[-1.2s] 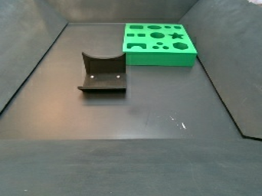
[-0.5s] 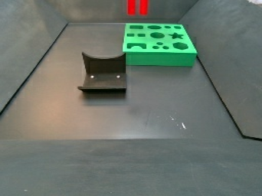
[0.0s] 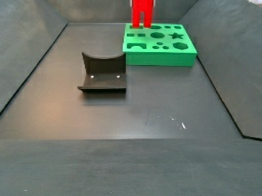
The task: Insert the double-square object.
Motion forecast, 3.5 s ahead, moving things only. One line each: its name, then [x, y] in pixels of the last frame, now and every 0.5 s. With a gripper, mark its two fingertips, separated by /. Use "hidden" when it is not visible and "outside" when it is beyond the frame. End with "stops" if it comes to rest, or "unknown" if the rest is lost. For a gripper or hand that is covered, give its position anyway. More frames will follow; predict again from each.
red double-square peg: [142, 11] [140, 14] [139, 17] [138, 19] [136, 19] [137, 21] [134, 27] [131, 32]
green board with shaped holes: [159, 45] [159, 45] [159, 45] [159, 45] [159, 45] [159, 45] [157, 45] [154, 45]
robot gripper: [131, 7]/[154, 7] [129, 10]/[152, 10] [128, 14]/[150, 14] [126, 16]/[149, 16] [125, 17]/[148, 17] [126, 19]/[148, 19] [123, 25]/[145, 25] [120, 31]/[141, 31]

